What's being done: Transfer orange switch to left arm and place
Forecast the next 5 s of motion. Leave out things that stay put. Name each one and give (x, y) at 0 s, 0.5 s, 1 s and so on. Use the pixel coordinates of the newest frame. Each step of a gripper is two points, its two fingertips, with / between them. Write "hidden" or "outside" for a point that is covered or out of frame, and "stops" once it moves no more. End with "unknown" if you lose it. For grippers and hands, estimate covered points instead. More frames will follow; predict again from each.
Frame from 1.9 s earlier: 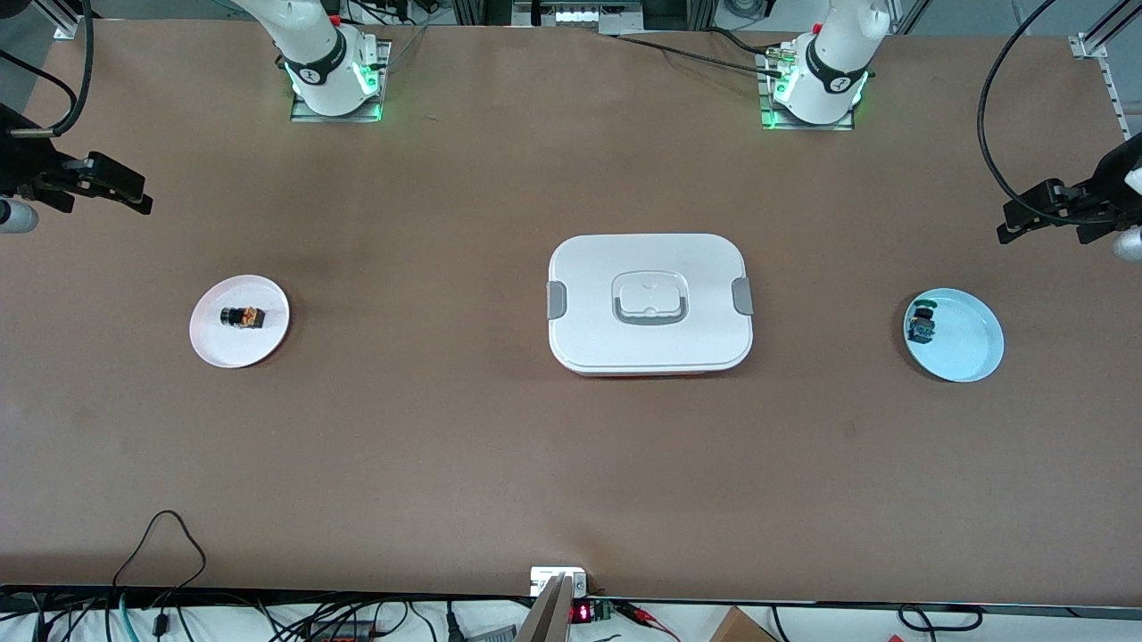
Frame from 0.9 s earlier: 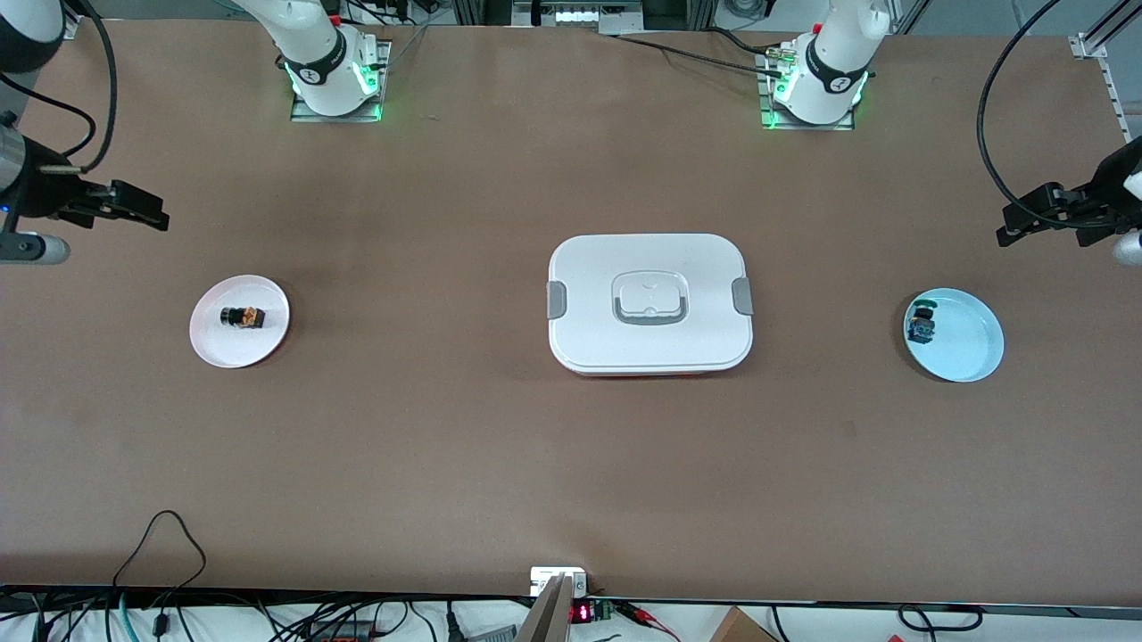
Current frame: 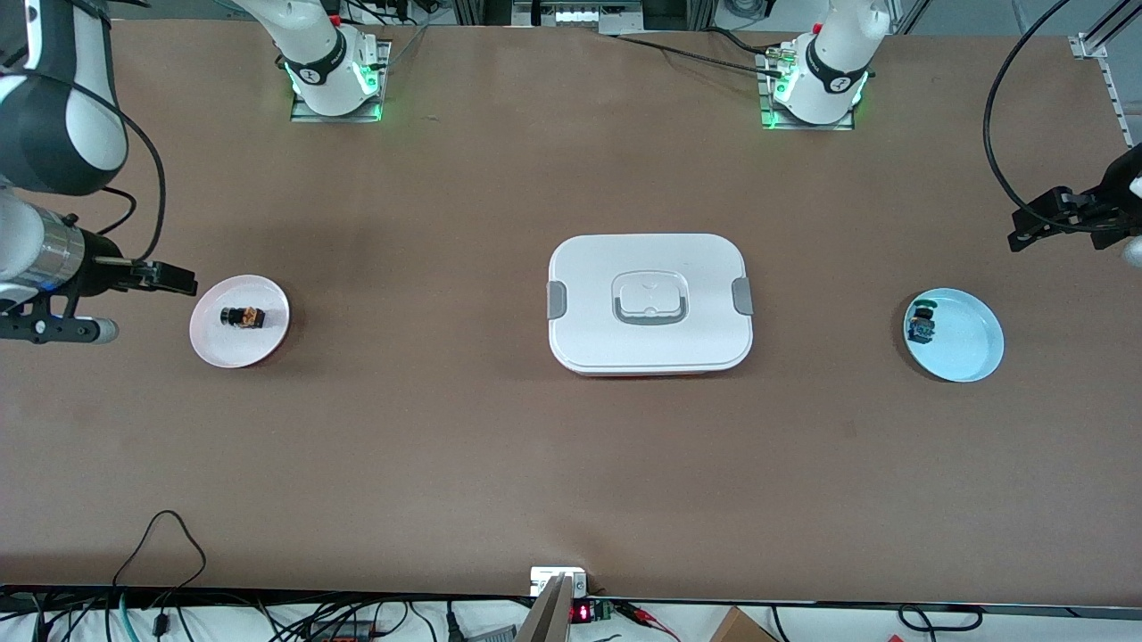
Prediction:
robot's left gripper: (1013, 245)/(1090, 244) (1006, 242)/(1080, 234) (992, 237)/(1065, 227) (1003, 233)/(1076, 222) (975, 238)/(1044, 229) (984, 244)/(1055, 235) (998, 246)/(1071, 236) (993, 249)/(1066, 240) (990, 239)/(1064, 230) (966, 226)/(1038, 220) (950, 221)/(1017, 217)
robot's right gripper: (129, 285)/(191, 289) (167, 316)/(221, 321) (197, 327)/(247, 327) (205, 324)/(253, 322) (209, 321)/(256, 320) (215, 318)/(261, 317) (217, 318)/(263, 317) (216, 320)/(261, 318) (223, 321)/(258, 318) (223, 310)/(258, 305) (197, 317)/(236, 310)

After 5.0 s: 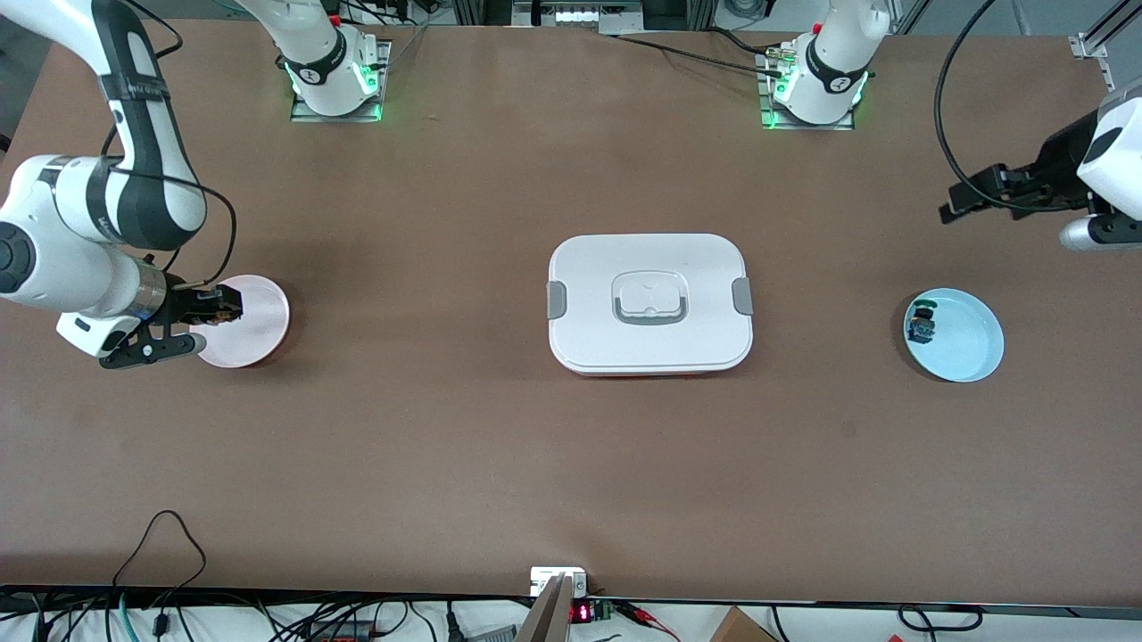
orange and black switch: (225, 303) (258, 273) (355, 244) (447, 212) (518, 194) (546, 199) (571, 195) (587, 187) (594, 186) (599, 184) (601, 180)
robot's left gripper: (944, 217)/(1009, 215) (869, 179)/(905, 189) (837, 166)/(840, 176) (794, 180)/(781, 179) (668, 197)/(663, 194) (599, 164)/(604, 175) (571, 162)/(579, 186) (572, 172)/(579, 193) (565, 183)/(570, 195) (578, 187)/(583, 203) (590, 192)/(592, 203)
robot's right gripper: (197, 318)/(236, 310) (230, 299)/(271, 284) (316, 278)/(351, 244) (456, 233)/(473, 176) (538, 215)/(538, 153) (559, 229)/(557, 167) (587, 221)/(587, 159) (601, 218)/(603, 157) (608, 213)/(610, 151) stops

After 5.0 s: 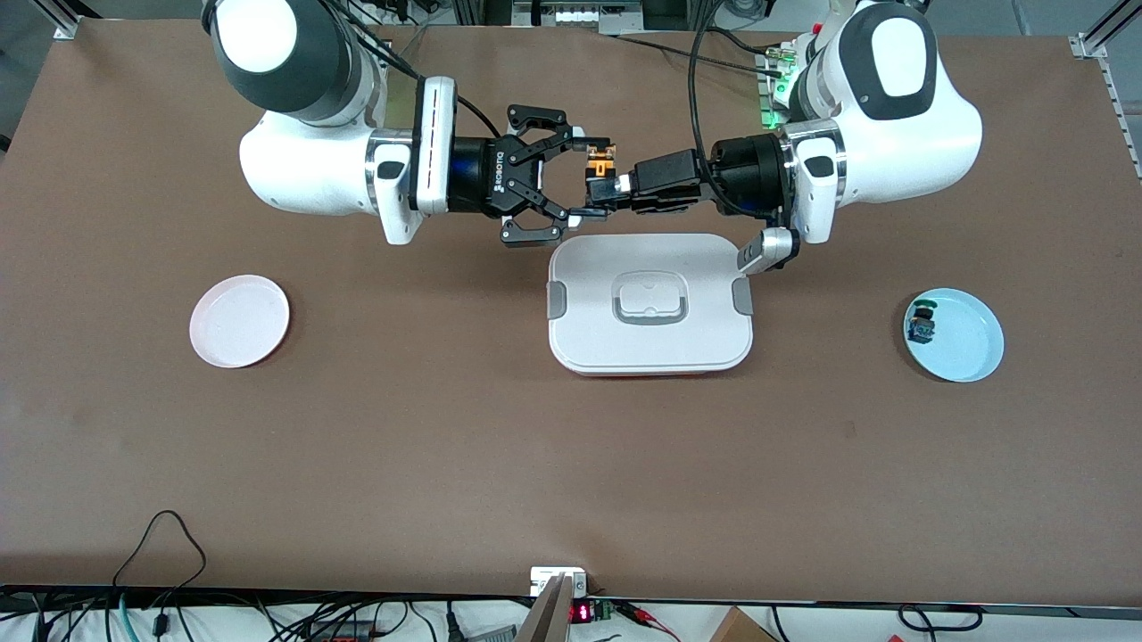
orange and black switch: (601, 180) (605, 175) (642, 192) (737, 225) (871, 268) (940, 277) (976, 300) (974, 325) (970, 334) stops
robot's left gripper: (590, 192)/(593, 202) (593, 189)/(595, 199) (613, 198)/(613, 208) (747, 244)/(744, 250) (863, 282)/(864, 285) (946, 275)/(958, 277) (964, 316)/(982, 317) (961, 335)/(982, 337) (957, 344)/(978, 346) (955, 348)/(982, 351) (969, 368)/(1021, 373)
robot's right gripper: (608, 210)/(610, 148) (607, 212)/(610, 144) (579, 233)/(585, 151) (494, 262)/(499, 181) (432, 266)/(430, 189) (392, 272)/(402, 208) (330, 274)/(360, 236) (230, 254)/(285, 244) (105, 245)/(174, 246) (89, 274)/(157, 274) (100, 262)/(166, 263)

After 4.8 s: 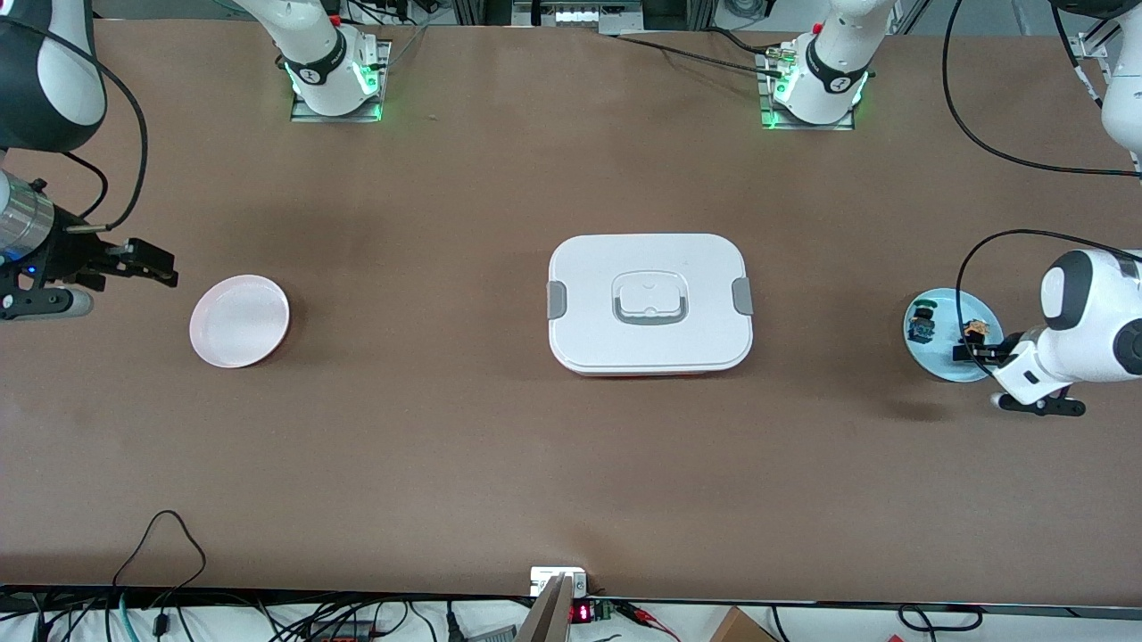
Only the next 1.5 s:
robot's left gripper: (960, 358)/(1006, 361) (979, 378)/(1034, 385) (1014, 350)/(1079, 357) (1005, 327)/(1073, 332)
robot's right gripper: (105, 283)/(171, 279) (92, 252)/(159, 252) (81, 253)/(151, 252) (73, 250)/(145, 250)

